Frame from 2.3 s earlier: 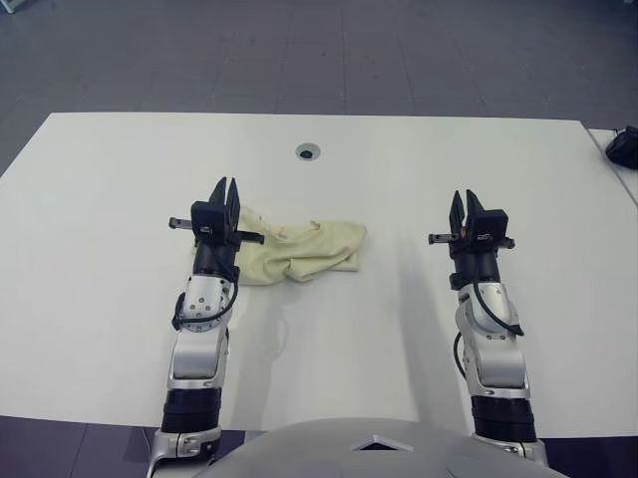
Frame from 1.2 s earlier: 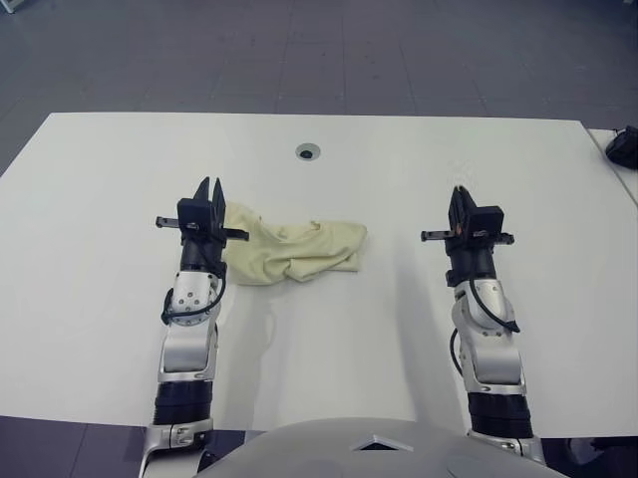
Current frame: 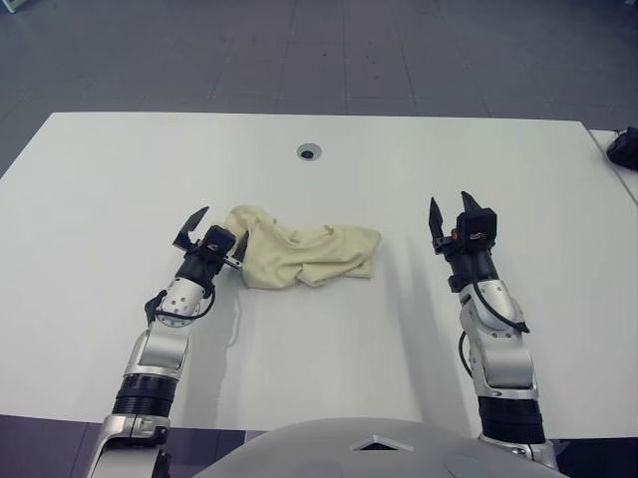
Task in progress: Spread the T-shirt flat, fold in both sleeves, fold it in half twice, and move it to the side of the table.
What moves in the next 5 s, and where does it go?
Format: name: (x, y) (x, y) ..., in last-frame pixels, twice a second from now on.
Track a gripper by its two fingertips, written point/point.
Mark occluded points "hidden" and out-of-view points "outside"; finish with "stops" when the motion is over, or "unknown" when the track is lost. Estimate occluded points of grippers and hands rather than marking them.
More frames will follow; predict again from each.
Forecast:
pale yellow T-shirt: (296, 250) (317, 269) (338, 287) (351, 299) (351, 299) (351, 299) (351, 299) (351, 299) (353, 297) (351, 297) (347, 295)
left gripper: (209, 206)/(247, 231) (236, 211)/(271, 242) (263, 215)/(295, 253) (279, 218)/(309, 260) (277, 219)/(308, 260) (276, 219)/(307, 260) (276, 219)/(307, 260) (276, 219)/(307, 260) (258, 230)/(293, 279) (279, 190)/(294, 250) (346, 176)/(336, 237)
right gripper: (432, 196)/(462, 191) (419, 238)/(440, 228) (406, 280)/(419, 265) (396, 305)/(404, 286) (392, 305)/(398, 284) (388, 304)/(392, 282) (382, 295)/(387, 269) (384, 299)/(386, 294) (404, 287)/(404, 282) (379, 340)/(378, 336) (393, 312)/(391, 306)

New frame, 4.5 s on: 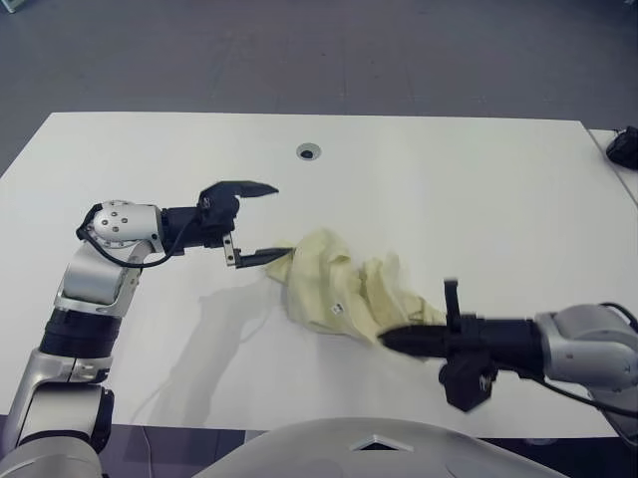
pale yellow T-shirt: (351, 297) (347, 295) (352, 291) (357, 288) (356, 262) (354, 244) (355, 261) (357, 279) (351, 278) (351, 225) (348, 199)
left gripper: (279, 190)/(294, 250) (346, 176)/(336, 237) (332, 168)/(331, 231) (318, 161)/(327, 225) (297, 128)/(313, 192) (287, 122)/(299, 182) (303, 182)/(298, 230) (319, 242)/(296, 278) (300, 251)/(286, 257) (276, 162)/(280, 172) (275, 150)/(277, 159)
right gripper: (379, 340)/(378, 336) (393, 312)/(391, 306) (403, 312)/(401, 306) (413, 312)/(411, 306) (385, 217)/(383, 208) (352, 145)/(350, 133) (349, 202)/(344, 191) (345, 259)/(338, 250) (348, 279)/(340, 271) (408, 139)/(408, 131) (409, 137)/(409, 130)

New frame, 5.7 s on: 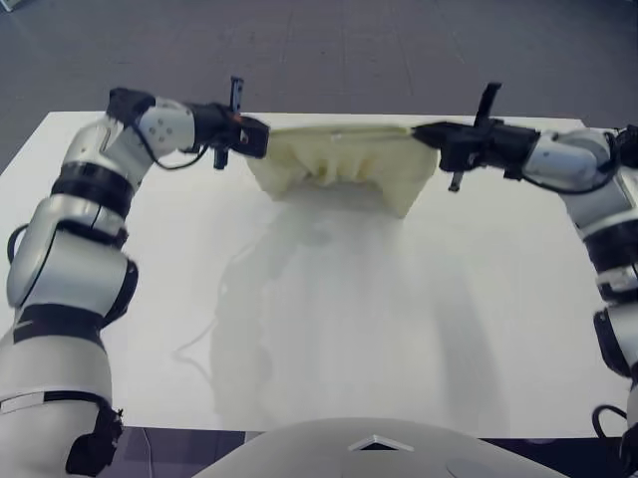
pale yellow T-shirt: (343, 162) (335, 234) (331, 292) (330, 304) (340, 286) (365, 265) (371, 261) (366, 258) (359, 253) stops
left gripper: (273, 133)/(273, 139) (274, 265)/(272, 280) (268, 287)/(264, 320) (235, 284)/(229, 336) (227, 255)/(222, 312) (275, 211)/(278, 265) (309, 163)/(318, 218) (302, 156)/(315, 208) (287, 159)/(303, 207) (252, 144)/(280, 191) (218, 156)/(252, 195)
right gripper: (411, 134)/(412, 128) (410, 264)/(407, 251) (416, 310)/(412, 280) (381, 216)/(396, 177) (397, 193)/(415, 147) (431, 175)/(461, 119) (447, 187)/(490, 140) (449, 225)/(491, 182) (449, 267)/(488, 224) (445, 282)/(487, 246) (448, 272)/(486, 251)

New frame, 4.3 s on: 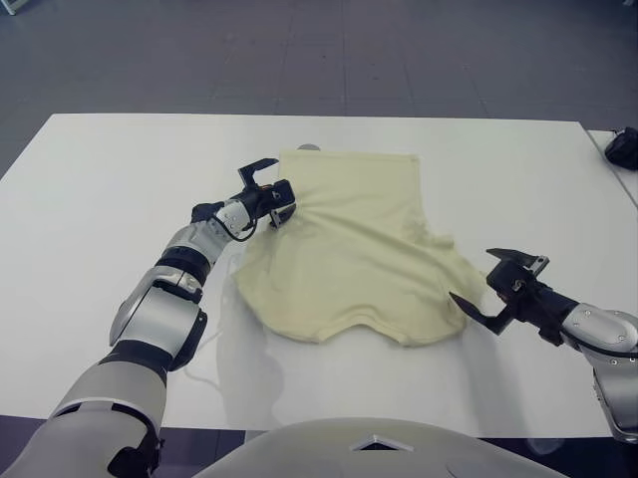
left gripper: (278, 160)/(296, 206) (213, 121)/(256, 169) (224, 210)/(245, 233) (238, 280)/(241, 284) (246, 268)/(249, 272) (252, 270)/(258, 274) (257, 275)/(269, 281) (257, 271)/(275, 281) (239, 266)/(265, 270) (232, 266)/(246, 268) (241, 257)/(245, 261)
right gripper: (449, 292)/(485, 250) (441, 267)/(488, 240) (458, 281)/(481, 267) (472, 289)/(474, 286) (473, 280)/(475, 276) (463, 261)/(465, 257) (440, 246)/(449, 242) (416, 239)/(436, 233) (404, 244)/(438, 236) (403, 252)/(445, 243) (404, 256)/(446, 246)

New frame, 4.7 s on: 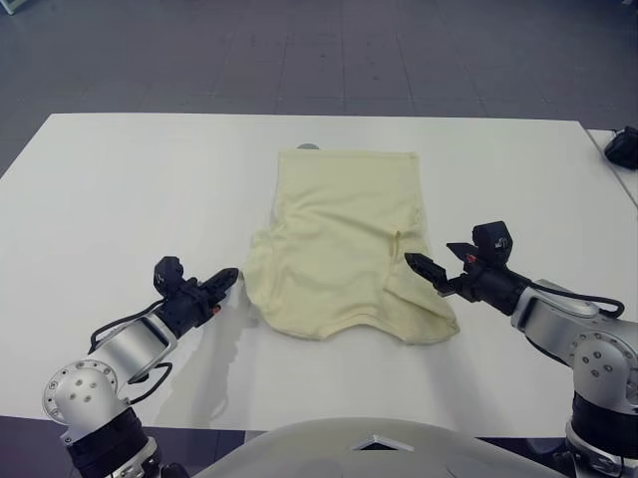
pale yellow T-shirt: (350, 248) (351, 248) (353, 247) (354, 247) (356, 247) (357, 247) (357, 247) (356, 247) (348, 253) (337, 256) (337, 256)
left gripper: (235, 268)/(239, 272) (245, 250)/(249, 254) (255, 232)/(259, 236) (253, 224)/(263, 233) (247, 219)/(266, 234) (255, 215)/(284, 242) (273, 210)/(303, 243) (270, 237)/(293, 281) (270, 249)/(283, 299) (255, 251)/(265, 303) (244, 266)/(249, 320)
right gripper: (404, 254)/(446, 244) (404, 257)/(446, 247) (405, 259)/(447, 249) (403, 260)/(444, 250) (400, 261)/(442, 251) (397, 262)/(439, 252) (398, 258)/(440, 248) (423, 289)/(464, 264) (423, 286)/(464, 249) (430, 303)/(465, 259) (435, 348)/(452, 294)

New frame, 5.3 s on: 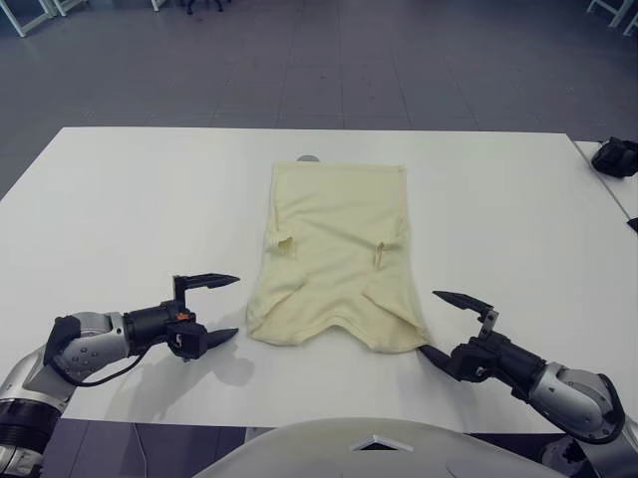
pale yellow T-shirt: (339, 258) (339, 258) (339, 258) (340, 257) (341, 256) (338, 256) (339, 291) (346, 316) (362, 347) (366, 333) (364, 319)
left gripper: (240, 279)/(239, 330) (256, 301)/(253, 327) (256, 313)/(250, 337) (259, 299)/(253, 338) (273, 299)/(268, 329) (271, 319)/(269, 329) (269, 361)/(267, 369) (265, 374)/(265, 385) (248, 409)/(251, 428) (270, 364)/(277, 383) (289, 290)/(295, 302)
right gripper: (418, 347)/(433, 292) (416, 341)/(418, 306) (417, 336)/(412, 316) (420, 333)/(413, 317) (421, 330)/(414, 313) (420, 328)/(413, 311) (433, 368)/(422, 355) (468, 400)/(458, 381) (512, 452)/(494, 434) (497, 380)/(489, 358) (459, 307)/(462, 291)

